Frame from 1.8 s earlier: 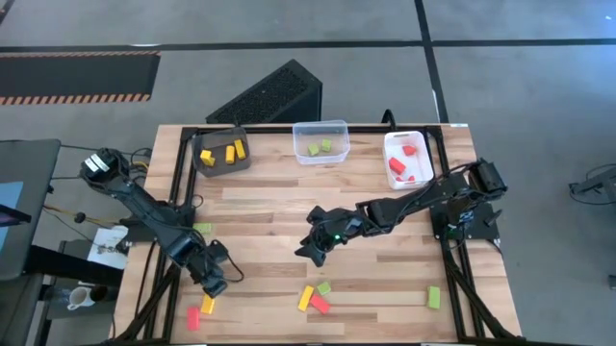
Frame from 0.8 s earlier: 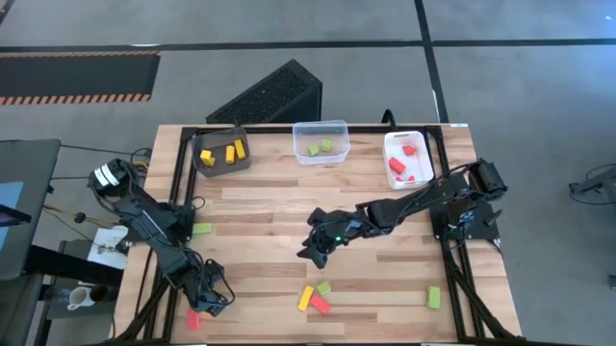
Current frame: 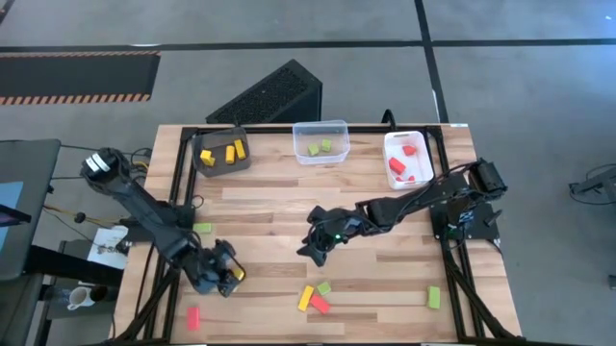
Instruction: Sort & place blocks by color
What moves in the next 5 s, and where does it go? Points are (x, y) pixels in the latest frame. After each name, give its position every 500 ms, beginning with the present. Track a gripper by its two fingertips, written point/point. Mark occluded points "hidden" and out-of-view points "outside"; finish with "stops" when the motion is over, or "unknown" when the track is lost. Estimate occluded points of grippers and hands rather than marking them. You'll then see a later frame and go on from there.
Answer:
yellow block: (236, 276) (249, 267) (257, 260) (262, 255) (267, 247) (271, 240) (272, 235) (270, 223) (269, 218) (265, 211) (242, 175)
robot's left gripper: (234, 277)/(238, 281) (254, 257)/(255, 262) (255, 265)/(253, 271) (263, 254)/(261, 260) (267, 245)/(267, 251) (272, 236)/(272, 242) (273, 232)/(273, 238) (271, 219)/(274, 231) (273, 219)/(275, 226) (269, 216)/(270, 220) (236, 169)/(240, 172)
robot's right gripper: (297, 253)/(303, 242) (291, 263)/(295, 251) (281, 255)/(277, 239) (279, 248)/(275, 229) (275, 240)/(271, 220) (266, 244)/(261, 224) (265, 239)/(263, 227) (262, 222)/(262, 216) (262, 220)/(263, 213) (266, 215)/(268, 203) (291, 187)/(299, 174)

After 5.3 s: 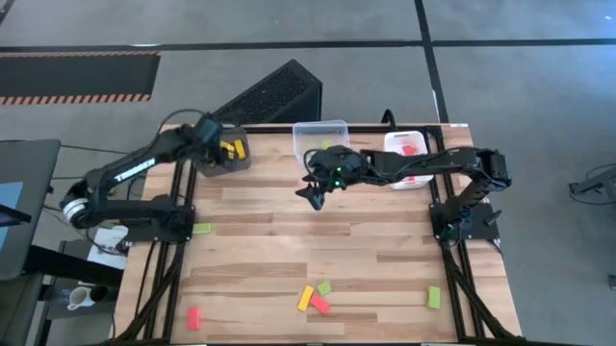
yellow block: (225, 146) (217, 158) stops
green block: (324, 288) (324, 288) (324, 288) (324, 288) (324, 288) hidden hidden hidden hidden (297, 241) (291, 233)
robot's left gripper: (221, 155)/(226, 157) (216, 152)/(227, 155) (225, 159)/(237, 165) (236, 224)/(240, 236) (229, 232)/(232, 245) (260, 248)/(261, 262) (260, 249)/(261, 263) (258, 249)/(259, 263) (279, 257)/(279, 269) (285, 240)/(287, 241) (285, 233)/(288, 233)
robot's right gripper: (295, 194)/(303, 181) (300, 208)/(307, 193) (303, 224)/(309, 208) (311, 252)/(316, 235) (318, 264)/(326, 249) (334, 308)/(329, 286) (326, 297)/(321, 277) (325, 293)/(322, 280) (309, 263)/(308, 255) (291, 247)/(291, 238) (286, 238)/(287, 229)

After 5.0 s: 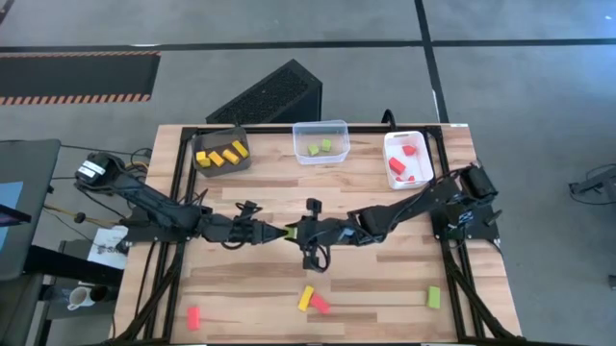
green block: (291, 233) (290, 226) (290, 223) (290, 222) (289, 217) (291, 189) (308, 139) (332, 154) stops
robot's left gripper: (285, 233)/(288, 233) (287, 228)/(290, 228) (289, 223)/(291, 223) (289, 223)/(290, 223) (289, 218)/(290, 218) (288, 188)/(289, 188) (312, 135)/(314, 135) (314, 130)/(322, 133) (292, 146)/(300, 155) (265, 185)/(272, 198) (245, 232)/(249, 247)
robot's right gripper: (286, 238)/(287, 229) (285, 230)/(286, 221) (284, 229)/(285, 220) (285, 227)/(286, 218) (285, 231)/(287, 215) (327, 215)/(331, 196) (348, 194)/(352, 176) (348, 194)/(351, 176) (354, 210)/(358, 193) (376, 257)/(388, 246) (357, 296)/(365, 281)

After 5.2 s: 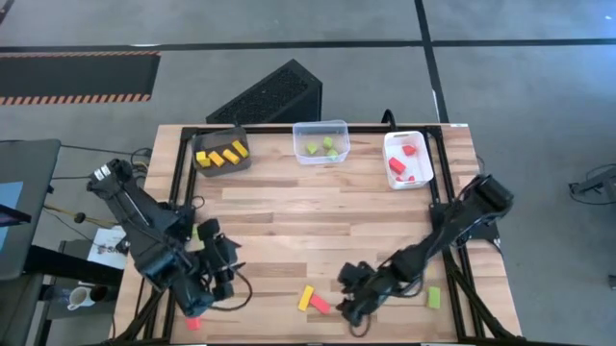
red block: (320, 304) (320, 304) hidden hidden hidden (301, 235) (295, 216) hidden hidden hidden hidden
robot's left gripper: (241, 246)/(245, 261) (240, 258)/(244, 272) (233, 242)/(236, 255) (234, 248)/(237, 260) (237, 241)/(240, 250) (279, 227)/(279, 235) (287, 216)/(291, 219) (296, 211)/(301, 213) (283, 197)/(288, 200) (270, 185)/(276, 188) (268, 182)/(275, 184)
robot's right gripper: (336, 308)/(343, 292) (317, 306)/(324, 288) (315, 310)/(323, 292) (320, 305)/(323, 298) (311, 274)/(313, 266) (305, 239)/(305, 231) (297, 221)/(297, 213) (298, 215)/(298, 207) (329, 193)/(329, 186) (386, 150)/(389, 145) (403, 149)/(409, 143)

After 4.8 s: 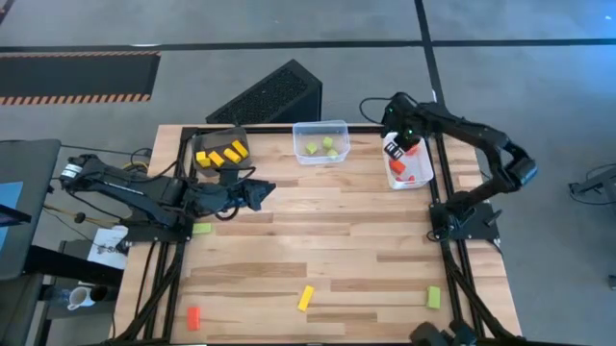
red block: (193, 318) (193, 318) (193, 318) (193, 318) (193, 318) (193, 318) (193, 318) (193, 318) hidden hidden (240, 297)
robot's left gripper: (269, 182)/(275, 184) (268, 182)/(275, 185) (269, 184)/(275, 186) (265, 199)/(272, 203) (249, 219)/(256, 225) (239, 248)/(244, 257) (215, 280)/(220, 291) (191, 303)/(207, 316) (186, 314)/(207, 320) (226, 302)/(243, 310) (277, 269)/(290, 281)
robot's right gripper: (402, 144)/(406, 140) (401, 155)/(410, 146) (397, 138)/(407, 129) (358, 143)/(366, 133) (336, 195)/(339, 182) (328, 251)/(329, 236) (330, 279)/(330, 263) (332, 285)/(331, 269) (331, 285)/(331, 269) (334, 288)/(330, 271) (340, 282)/(338, 266)

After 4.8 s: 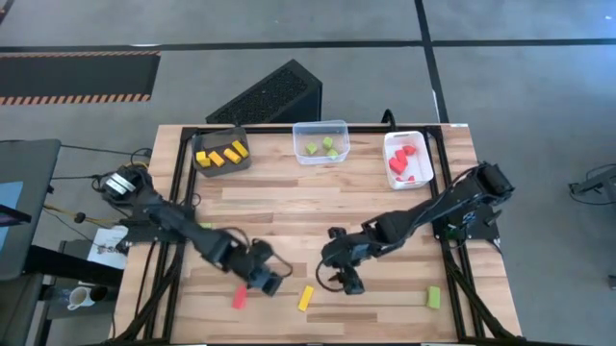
yellow block: (306, 298) (306, 298) (306, 298) hidden hidden (280, 253) hidden (220, 151) stops
robot's left gripper: (263, 277)/(277, 288) (286, 278)/(299, 290) (303, 288)/(316, 305) (297, 288)/(312, 300) (299, 291)/(302, 294) (284, 249)/(287, 252) (220, 177)/(224, 179) (209, 150)/(213, 152) (210, 147)/(221, 154) (209, 199)/(217, 210) (200, 211)/(202, 226)
robot's right gripper: (329, 283)/(325, 266) (350, 290)/(348, 273) (368, 309)/(369, 292) (383, 316)/(380, 298) (388, 313)/(384, 295) (354, 305)/(352, 286) (323, 295)/(323, 277) (316, 286)/(319, 271) (316, 282)/(321, 268) (315, 283)/(318, 267) (318, 292)/(319, 275)

